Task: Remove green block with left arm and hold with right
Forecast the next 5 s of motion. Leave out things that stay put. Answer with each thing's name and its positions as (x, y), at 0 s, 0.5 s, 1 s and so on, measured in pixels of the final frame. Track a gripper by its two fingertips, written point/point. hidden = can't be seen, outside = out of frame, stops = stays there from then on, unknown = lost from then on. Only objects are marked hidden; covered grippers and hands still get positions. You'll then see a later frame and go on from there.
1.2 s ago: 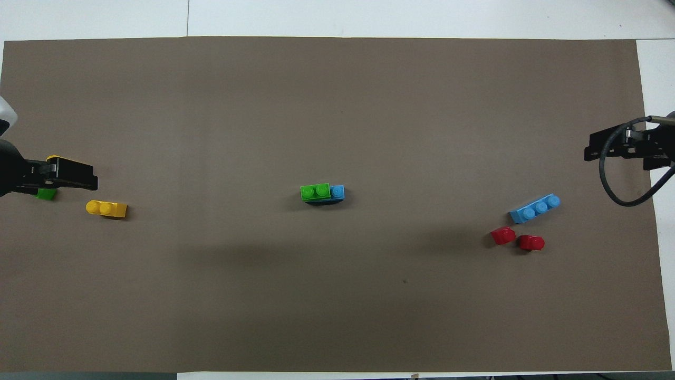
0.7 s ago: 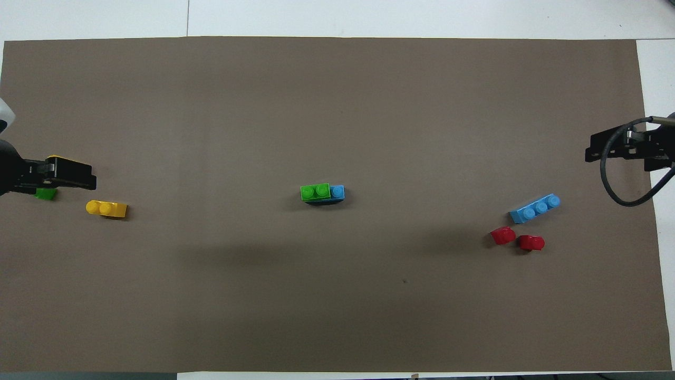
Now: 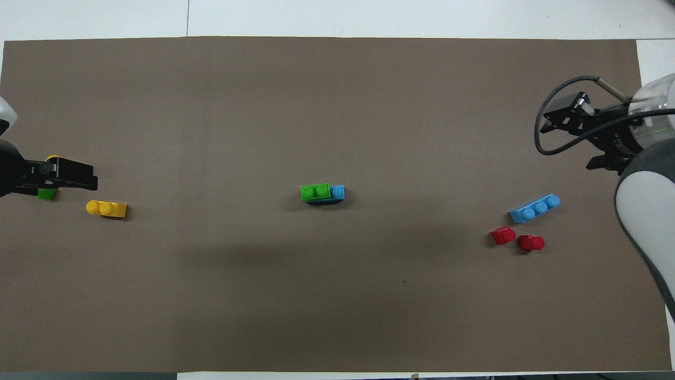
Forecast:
green block: (315, 192) (315, 192) (315, 192) (315, 192) (315, 192) (315, 192) (315, 191) (315, 187) (315, 187) (313, 185) (271, 169)
robot's left gripper: (90, 182)/(34, 188) (152, 172)/(102, 195) (218, 165)/(186, 206) (271, 167)/(261, 212) (289, 166)/(292, 209) (292, 168)/(300, 207) (299, 170)/(307, 208) (300, 168)/(309, 206) (305, 178)/(311, 199) (305, 178)/(308, 192) (261, 157)/(264, 172)
robot's right gripper: (588, 162)/(545, 129) (490, 175)/(470, 132) (418, 182)/(410, 140) (374, 191)/(370, 152) (348, 197)/(346, 159) (343, 202)/(341, 165) (341, 200)/(339, 173) (339, 193)/(338, 179) stops

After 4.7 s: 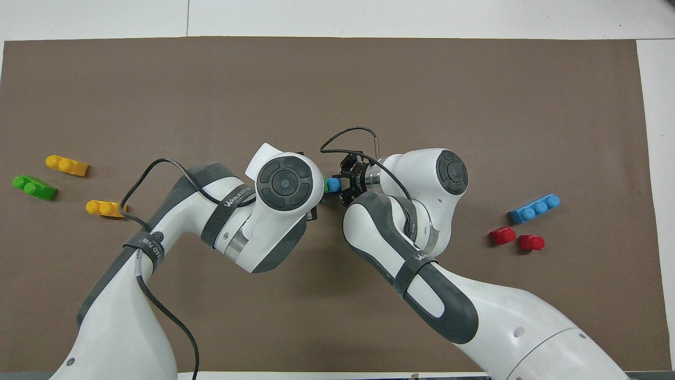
green block: (311, 184) (233, 158) (161, 152) (127, 158) (130, 157) (135, 154) stops
long blue block: (321, 186) (338, 182) (442, 164) (494, 167) (495, 170) (491, 175) stops
robot's left gripper: (296, 174)/(299, 188) (229, 148)/(231, 164) (155, 141)/(152, 156) (121, 148)/(114, 161) (129, 145)/(122, 157) (131, 143)/(123, 155) (133, 127)/(110, 157) (115, 125)/(81, 150) (97, 143)/(51, 158) (77, 169)/(21, 178) (76, 185)/(17, 189)
robot's right gripper: (332, 189)/(332, 175) (339, 187)/(338, 173) (449, 166)/(446, 151) (517, 172)/(514, 157) (507, 174)/(504, 160) (506, 184)/(502, 163) (542, 189)/(530, 149) (608, 194)/(573, 159) (669, 174)/(614, 158) (672, 165)/(614, 159) outside/(619, 161)

